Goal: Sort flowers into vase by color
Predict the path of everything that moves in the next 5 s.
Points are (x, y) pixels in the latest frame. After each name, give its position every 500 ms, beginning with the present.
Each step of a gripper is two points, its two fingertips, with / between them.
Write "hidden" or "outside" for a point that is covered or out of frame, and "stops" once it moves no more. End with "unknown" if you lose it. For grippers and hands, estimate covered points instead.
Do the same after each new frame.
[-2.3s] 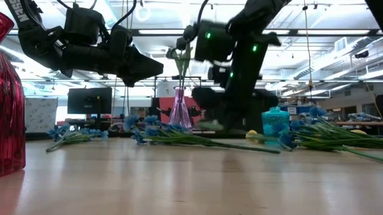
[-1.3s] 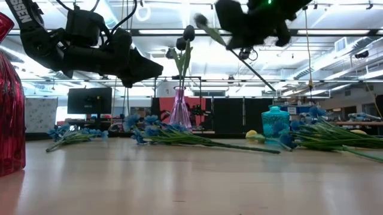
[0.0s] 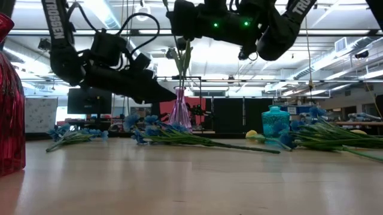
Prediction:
black tulip: (171, 23) (171, 25) (170, 27) (170, 33) (172, 52) (172, 60) (170, 61) stops
robot's left gripper: (173, 99)/(177, 97) (184, 108)/(188, 107) (185, 107)/(188, 106) (184, 107)/(187, 106) (184, 107)/(187, 106) (184, 107)/(187, 105) (184, 107)/(187, 105) (184, 107)/(187, 105) (175, 99)/(181, 97) (154, 95)/(157, 93) (143, 80)/(146, 77)
robot's right gripper: (169, 13)/(170, 14) (167, 18)/(168, 18) (168, 25)/(169, 25) (170, 37)/(171, 37) (177, 60)/(178, 60) (175, 82)/(176, 82) (176, 84)/(181, 83) (175, 79)/(185, 77) (190, 72)/(200, 70) (195, 94)/(201, 96) (209, 133)/(215, 133)

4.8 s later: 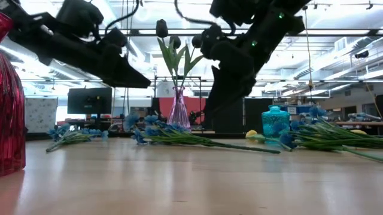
blue flower bunch: (183, 136) (183, 137) (183, 138) (160, 57) (169, 2) (175, 1) (179, 1) (182, 1) (186, 1) (191, 2) (203, 2)
red glass vase: (5, 102) (5, 102) (5, 102) (5, 102) (5, 102) (5, 102) (37, 104) (68, 107) (112, 110) (166, 114) (183, 117)
robot's left gripper: (147, 86)/(150, 84) (137, 78)/(141, 75) (132, 61)/(124, 47) outside (23, 22)/outside outside (4, 108)/outside (55, 112)/(12, 114) (114, 114)/(101, 123) (164, 119)/(155, 124) (183, 123)/(179, 125)
robot's right gripper: (206, 114)/(211, 115) (214, 148)/(220, 146) (225, 148)/(225, 148) (201, 71)/(201, 71) (194, 22)/(194, 23) (194, 16)/(194, 17) (195, 17)/(195, 18) (195, 18)/(195, 19) (191, 2)/(191, 3) (195, 4)/(196, 5) (216, 7)/(216, 8)

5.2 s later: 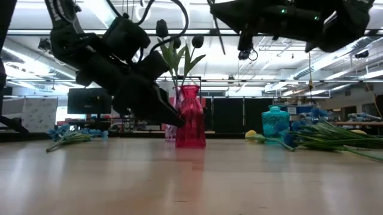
blue flower bunch: (207, 2) (194, 4) (181, 6) (182, 10) (183, 18) (183, 31) (180, 42) (176, 53) (175, 55) stops
red glass vase: (190, 118) (191, 118) (191, 117) (195, 113) (202, 100) (202, 100) (197, 109) (192, 118) stops
blue flower bunch: (332, 135) (332, 135) (332, 135) (332, 135) (332, 135) (332, 135) (332, 135) (332, 135) (328, 135) (323, 135) (318, 134)
yellow tulip: (268, 140) (268, 140) (268, 140) (268, 140) (268, 140) (268, 140) (268, 140) (268, 140) (263, 140) (257, 140) (250, 140)
robot's left gripper: (185, 122)/(181, 123) (188, 117)/(187, 116) (185, 123)/(183, 122) (187, 121)/(186, 120) (194, 107)/(194, 105) (196, 103)/(196, 101) (190, 116)/(189, 115) (183, 126)/(183, 126) (183, 126)/(183, 126) (182, 122)/(182, 122) (170, 125)/(169, 123)
robot's right gripper: (211, 9)/(211, 10) (191, 22)/(191, 23) (185, 30)/(185, 32) (187, 37)/(187, 38) (190, 45)/(190, 47) (194, 54)/(196, 57) (213, 55)/(215, 62) (235, 83)/(238, 88) (355, 105)/(356, 110) outside outside

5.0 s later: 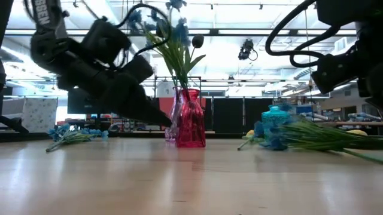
blue flower bunch: (174, 56) (171, 56) (171, 56) (171, 56) (173, 57) (178, 60) (182, 62) (184, 62) (185, 62) (184, 57) (183, 59)
red glass vase: (191, 120) (191, 120) (191, 120) (191, 120) (192, 120) (196, 120) (200, 121) (201, 120) (202, 120) (204, 113) (202, 116)
blue flower bunch: (318, 134) (301, 97) (255, 20) (215, 6) (207, 7) (209, 10) (208, 14) (207, 25) (206, 36) (206, 47) (206, 49)
robot's left gripper: (170, 125)/(169, 123) (156, 116)/(149, 110) (153, 97)/(147, 85) (163, 100)/(163, 93) (176, 115)/(181, 112) (183, 120)/(192, 118) (187, 123)/(195, 123) (193, 123)/(200, 123) (194, 123)/(200, 122) (196, 116)/(201, 116) (194, 119)/(199, 119)
robot's right gripper: outside (381, 109)/(381, 110) (265, 35)/(266, 37) (198, 27)/(200, 28) (210, 19)/(211, 21) (198, 37)/(199, 38) (202, 31)/(203, 32) (200, 47)/(200, 48) (202, 70)/(203, 70) (203, 80)/(205, 82) (207, 76)/(210, 80)

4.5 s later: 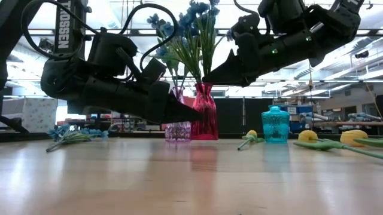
red glass vase: (204, 113) (202, 116) (199, 121) stops
blue flower bunch: (206, 47) (206, 49) (207, 55) stops
blue flower bunch: (75, 137) (75, 137) (75, 137) (75, 137) (75, 137) (75, 137) (76, 136) (81, 131) (85, 127) (108, 83) (123, 29)
robot's left gripper: (196, 116)/(201, 116) (194, 119)/(199, 119) (192, 122)/(198, 123) (158, 115)/(159, 108) (107, 128)/(109, 122) (51, 129)/(66, 130) (53, 134)/(71, 136) (53, 140)/(63, 143) (52, 133)/(53, 133) (96, 81)/(97, 81) (106, 43)/(107, 43)
robot's right gripper: (203, 80)/(205, 82) (207, 76)/(210, 80) (224, 80)/(226, 85) (240, 69)/(241, 76) (250, 84)/(248, 88) (249, 90)/(246, 91) (260, 97)/(250, 95) (259, 95)/(249, 92) (258, 93)/(248, 91) (240, 82)/(238, 82) (229, 72)/(232, 78)

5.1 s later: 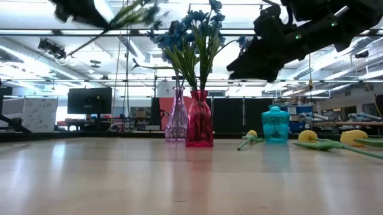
blue flower bunch: (124, 18) (116, 5) (122, 2) (145, 3) (169, 3) (172, 4) (174, 5) (171, 5) (189, 4) (206, 4) (213, 7)
robot's left gripper: (111, 30)/(112, 30) outside outside outside outside outside outside outside outside (145, 35)/(137, 25) (164, 95)/(166, 92)
robot's right gripper: (227, 69)/(231, 77) (232, 77)/(237, 87) (237, 33)/(238, 52) outside/(243, 5) outside outside outside outside outside outside outside

